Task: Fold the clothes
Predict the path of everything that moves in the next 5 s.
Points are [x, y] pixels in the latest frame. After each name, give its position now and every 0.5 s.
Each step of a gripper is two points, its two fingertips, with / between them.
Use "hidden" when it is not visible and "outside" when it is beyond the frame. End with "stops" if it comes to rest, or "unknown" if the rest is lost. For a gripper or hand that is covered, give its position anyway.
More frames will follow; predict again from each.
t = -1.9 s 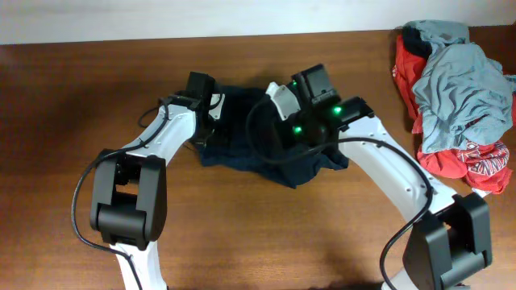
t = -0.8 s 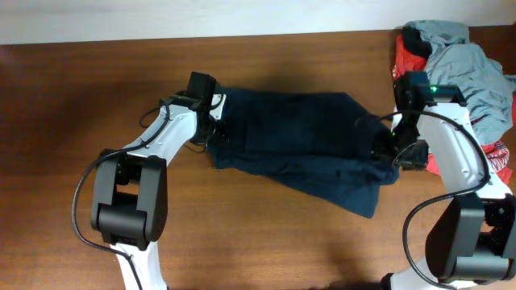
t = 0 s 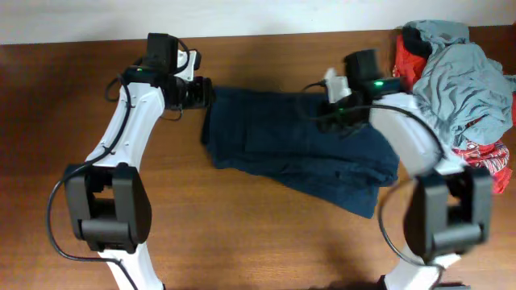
dark navy shorts: [300, 144] [300, 144] [300, 144] [274, 154] [272, 159] [272, 159] [272, 159] [278, 159] [274, 155] [255, 145] [239, 136]
robot's left gripper: [194, 99]/[215, 97] [163, 103]/[183, 98] [156, 109]/[182, 101] [130, 119]/[156, 108] [144, 137]/[169, 126] [160, 147]/[182, 138] [172, 144]/[190, 136] [189, 143]/[205, 138] [203, 143]/[203, 143] [180, 123]/[181, 123] [163, 121]/[164, 121]
robot's right gripper: [316, 123]/[318, 122] [278, 133]/[280, 133] [252, 144]/[253, 143] [229, 159]/[229, 159] [218, 130]/[238, 122] [271, 93]/[293, 89] [280, 90]/[301, 87] [281, 92]/[302, 89] [283, 92]/[304, 89] [304, 100]/[304, 100] [297, 128]/[297, 128]

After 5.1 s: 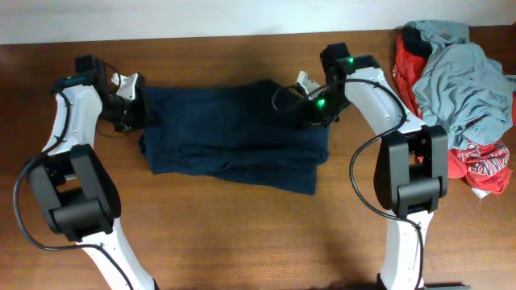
dark navy shorts: [235, 135] [233, 134] [251, 128] [268, 126] [276, 128] [278, 129] [282, 132] [286, 136] [290, 139] stops
robot's left gripper: [161, 121]/[162, 121] [161, 118]/[161, 118] [216, 101]/[217, 101] [262, 90]/[263, 90] [280, 95]/[281, 95] [280, 96]/[280, 96] [299, 119]/[332, 133] [288, 111]/[323, 124] [210, 74]/[248, 74] [207, 75]/[245, 76] [207, 80]/[245, 81]
robot's right gripper: [296, 128]/[296, 128] [297, 141]/[298, 141] [297, 141]/[298, 141] [297, 141]/[297, 141] [297, 148]/[297, 148] [328, 103]/[332, 104] [373, 73]/[378, 76] [371, 84]/[376, 87] [350, 119]/[360, 127] [323, 138]/[340, 148] [326, 136]/[326, 137]

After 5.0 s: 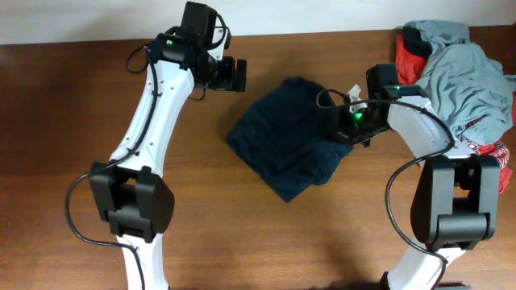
dark navy shorts: [291, 138] [325, 143] [335, 150] [338, 151] [338, 151] [338, 151] [338, 151] [338, 151] [317, 126] [211, 87] [127, 94]
robot's left gripper: [207, 80]/[245, 81] [207, 80]/[244, 81] [207, 80]/[244, 81] [207, 80]/[244, 81] [227, 82]/[261, 91] [313, 113]/[314, 114] [348, 126]/[349, 127] [341, 119]/[342, 120] [297, 99]/[298, 100] [177, 98]/[177, 98] [102, 118]/[102, 118]
robot's right gripper: [326, 136]/[326, 137] [367, 137]/[367, 138] [373, 168]/[374, 169] [371, 157]/[399, 175] [376, 109]/[403, 127] [397, 88]/[422, 109] [413, 88]/[437, 111] [414, 89]/[438, 111] [413, 91]/[437, 114] [405, 90]/[430, 111] [393, 88]/[419, 107]

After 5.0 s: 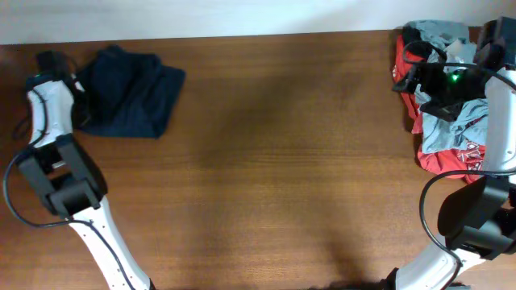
dark navy shorts: [127, 94] [91, 106] [81, 114] [71, 121] stops
robot's left gripper: [102, 118]/[102, 118] [71, 136]/[78, 127] [55, 148]/[79, 121] [33, 104]/[62, 77] [62, 52]/[110, 43] [138, 53]/[186, 68] [144, 53]/[191, 69] stops
robot's right gripper: [393, 88]/[419, 107] [378, 84]/[407, 101] [377, 81]/[406, 97] [373, 75]/[402, 87] [387, 57]/[431, 57] [398, 101]/[451, 93] [403, 110]/[460, 101] [403, 110]/[459, 101] [384, 124]/[439, 107] [343, 178]/[385, 159] [342, 186]/[381, 170]

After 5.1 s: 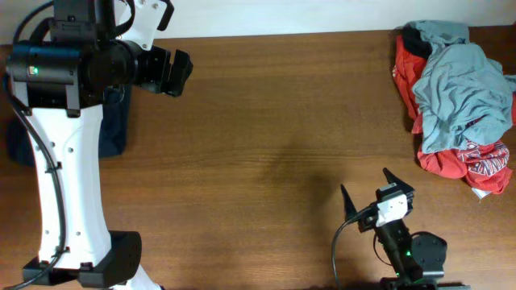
robot's left gripper: [144, 53]/[191, 70] [144, 53]/[191, 70] [144, 53]/[191, 70] [138, 55]/[187, 71] [122, 47]/[176, 65] [113, 131]/[165, 141] [134, 173]/[181, 183] [146, 181]/[189, 191] stops

